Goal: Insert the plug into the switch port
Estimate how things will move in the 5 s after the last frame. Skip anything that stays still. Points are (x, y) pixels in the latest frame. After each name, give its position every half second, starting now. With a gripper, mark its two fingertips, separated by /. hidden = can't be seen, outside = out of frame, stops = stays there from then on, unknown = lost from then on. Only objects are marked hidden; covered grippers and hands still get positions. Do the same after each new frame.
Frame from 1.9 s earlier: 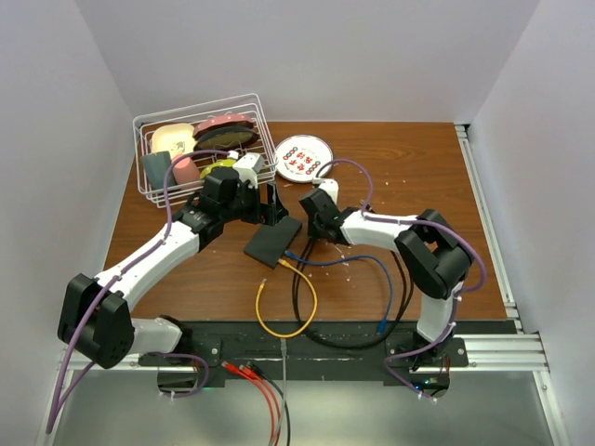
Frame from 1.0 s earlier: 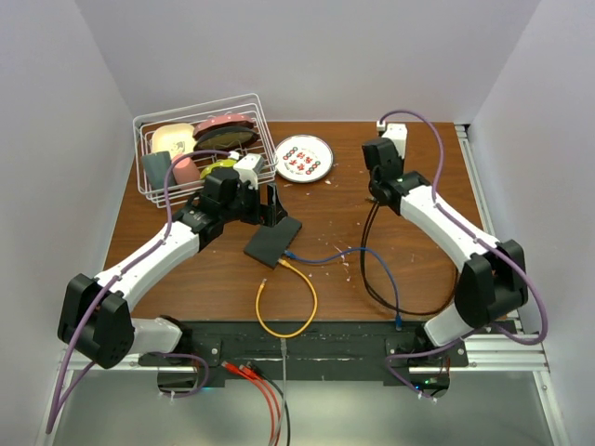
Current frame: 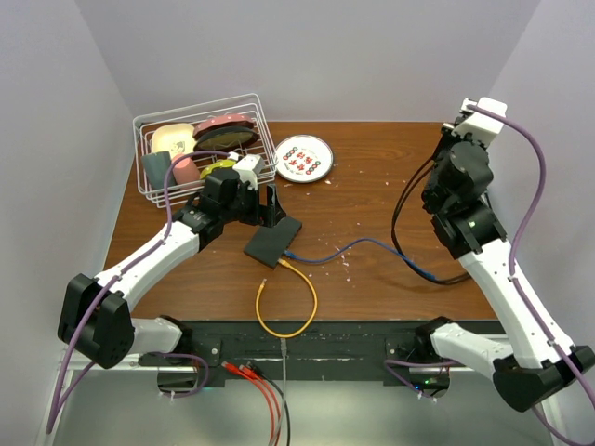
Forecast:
black cable: (433, 238) (426, 242) (428, 276) (429, 277) (430, 277) (430, 277) (429, 277) (422, 276) stops
black cable: (435, 237) (428, 241) (431, 273) stops
blue cable: (361, 255) (361, 272) stops
robot's left gripper: (260, 208)/(284, 213) (260, 208)/(284, 213) (260, 209)/(285, 215) (261, 211)/(286, 216) (260, 211)/(285, 216) (259, 212)/(284, 217) (257, 209)/(282, 214) (278, 209)/(295, 220) (292, 212)/(300, 222) (305, 227)/(307, 232) (307, 223)/(309, 228)
robot's right gripper: (465, 128)/(467, 129) (415, 125)/(417, 125) (344, 210)/(356, 206) (334, 207)/(352, 201) (339, 217)/(356, 213) (340, 222)/(354, 219) (341, 224)/(341, 224) (316, 229)/(316, 229) (309, 235)/(309, 235) (309, 236)/(309, 236) (306, 239)/(306, 239)

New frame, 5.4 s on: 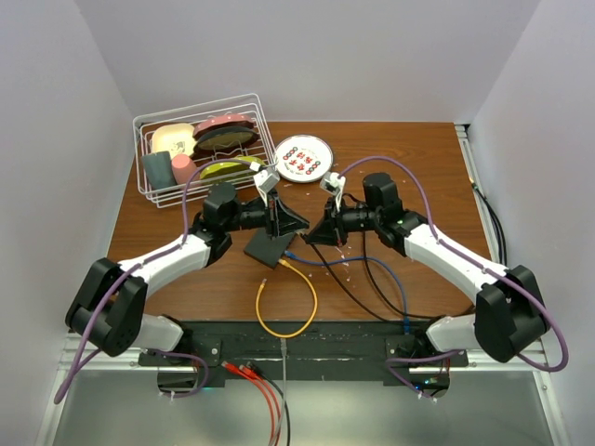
black cable: (419, 277) (420, 275) (417, 267) (413, 257) (412, 256) (412, 256) (412, 256) (413, 261) (416, 270) (417, 275) (417, 276)
robot's left gripper: (309, 224)/(309, 224) (309, 222)/(309, 223) (298, 204)/(299, 204) (286, 198)/(287, 198) (287, 199)/(287, 199) (288, 199)/(289, 199) (288, 198)/(289, 198) (261, 194)/(283, 192) (248, 204)/(272, 202) (252, 217)/(273, 217) (257, 219)/(276, 219)
robot's right gripper: (306, 239)/(306, 238) (307, 233)/(307, 233) (306, 221)/(325, 201) (290, 221)/(311, 202) (293, 219)/(304, 208) (295, 214)/(298, 211) (296, 212)/(296, 212) (300, 209)/(300, 209) (306, 227)/(306, 226) (308, 245)/(308, 245) (312, 250)/(312, 250)

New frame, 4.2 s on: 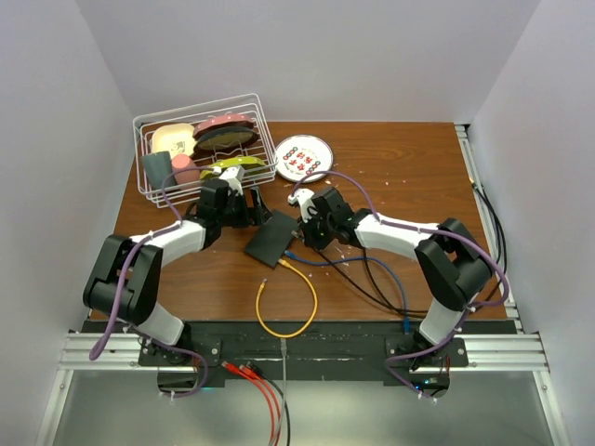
black network switch: (273, 241) (273, 241) (273, 241) (273, 241) (273, 241) (272, 240) (270, 238) (269, 236) (268, 233) stops
yellow cable: (287, 302) (287, 302) (287, 302) (287, 302) (287, 302) (286, 302) (283, 301) (279, 300) (275, 298) (272, 296) (271, 294)
robot's left gripper: (248, 214)/(270, 213) (255, 219)/(275, 220) (258, 218)/(277, 219) (260, 218)/(277, 219) (263, 219)/(278, 219) (264, 219)/(279, 219) (265, 219)/(275, 220) (269, 216)/(274, 216) stops
robot's right gripper: (307, 243)/(307, 242) (309, 247)/(310, 247) (312, 250)/(312, 249) (308, 252)/(308, 252) (306, 254)/(306, 253) (302, 253)/(302, 253) (299, 253)/(299, 253) (299, 252)/(300, 252) (297, 249)/(297, 249) (295, 247)/(296, 247) (293, 245)/(293, 245)

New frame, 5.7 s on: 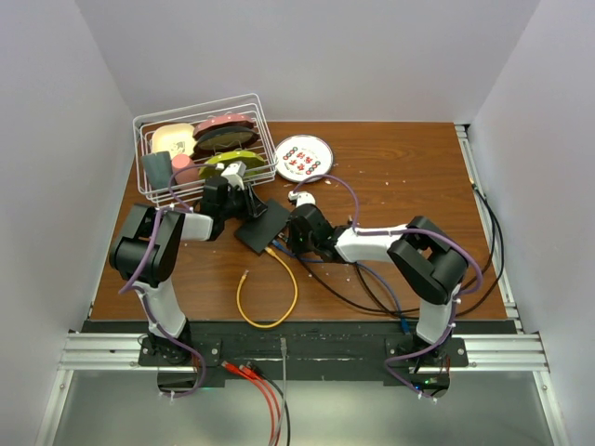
black network switch: (263, 227) (261, 224) (266, 229) (271, 235) stops
black cable: (429, 274) (428, 273) (430, 274) (433, 274) (433, 274) (433, 274) (428, 272) (416, 266) stops
yellow cable: (268, 291) (264, 288) (268, 292) (275, 299) stops
robot's left gripper: (263, 211)/(268, 211) (262, 208)/(267, 208) (263, 210)/(268, 210) (261, 223)/(275, 222) (242, 221)/(266, 220) (243, 217)/(266, 217) (246, 207)/(268, 211) (274, 213)/(283, 226) (284, 218)/(288, 230) (285, 221)/(289, 230) (286, 223)/(287, 225)
robot's right gripper: (289, 241)/(289, 241) (287, 238)/(287, 238) (285, 239)/(291, 238) (288, 228)/(313, 221) (344, 229)/(370, 230) (362, 234)/(364, 234) (344, 228)/(344, 228) (304, 242)/(304, 242) (297, 247)/(297, 247) stops

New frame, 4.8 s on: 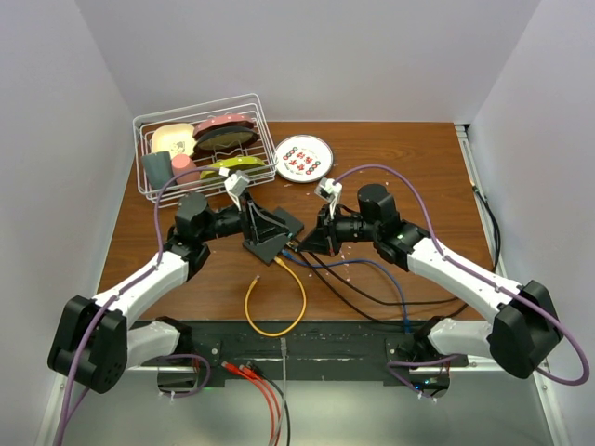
robot's left gripper: (284, 221)/(288, 227) (287, 223)/(287, 224) (282, 214)/(282, 214) (280, 214)/(280, 214) (280, 215)/(281, 215) (280, 214)/(280, 214) (271, 209)/(286, 209) (251, 203)/(271, 203) (252, 203)/(272, 205) (261, 209)/(278, 211) (264, 208)/(279, 210)
robot's right gripper: (298, 247)/(299, 247) (300, 246)/(305, 239) (287, 228)/(302, 213) (288, 230)/(300, 221) (287, 229)/(293, 224) (288, 228)/(288, 228) (289, 227)/(289, 227) (292, 233)/(293, 233) (311, 228)/(311, 228) (316, 240)/(316, 240) (314, 243)/(314, 243)

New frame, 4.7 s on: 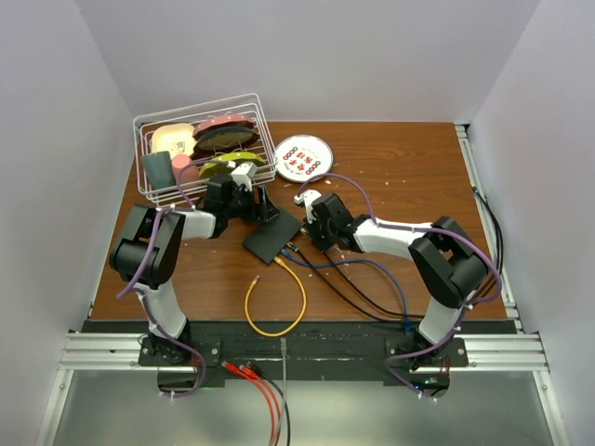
yellow cable: (276, 300) (276, 300) (278, 299) (278, 299) (275, 299) (265, 299) (262, 299) (258, 298) stops
robot's right gripper: (314, 242)/(314, 242) (311, 248)/(311, 248) (309, 247)/(309, 247) (308, 247)/(308, 247) (305, 248)/(305, 248) (303, 250)/(303, 250) stops

